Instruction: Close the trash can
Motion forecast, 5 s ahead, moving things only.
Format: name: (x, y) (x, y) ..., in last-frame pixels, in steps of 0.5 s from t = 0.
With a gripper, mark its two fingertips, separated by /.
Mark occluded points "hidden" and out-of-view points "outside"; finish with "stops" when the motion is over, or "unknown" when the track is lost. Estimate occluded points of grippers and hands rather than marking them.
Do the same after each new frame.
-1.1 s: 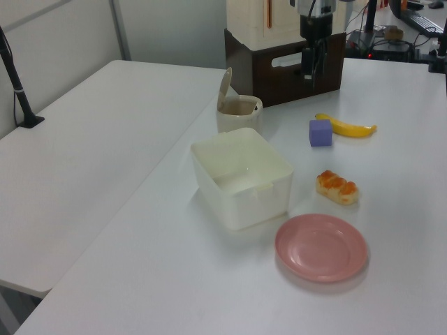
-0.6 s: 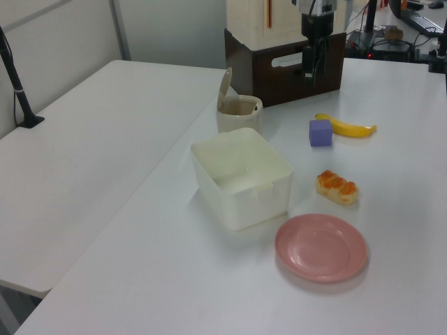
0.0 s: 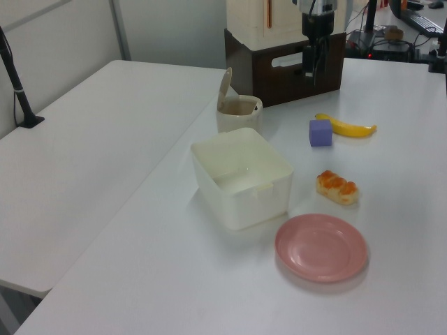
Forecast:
gripper: (320, 72)/(310, 85) (320, 73)/(310, 85) (313, 77)/(309, 83) (285, 72)/(284, 73) (246, 43)/(245, 43) (229, 57)/(229, 57) (228, 72)/(228, 73) (228, 55)/(228, 55) (224, 69)/(224, 69) (220, 62)/(219, 62) (219, 56)/(219, 56)

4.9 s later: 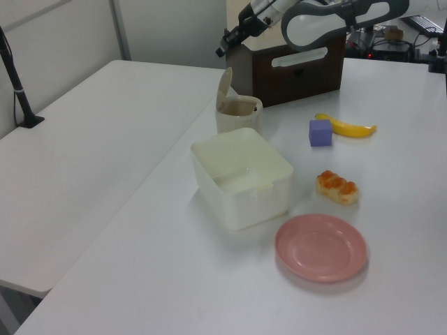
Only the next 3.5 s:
gripper: (219, 54)/(219, 54) (225, 75)/(225, 76) (249, 93)/(249, 93) (247, 105)/(246, 105) (247, 108)/(247, 109) (248, 109)/(248, 109) (262, 96)/(261, 97) (320, 65)/(314, 74)

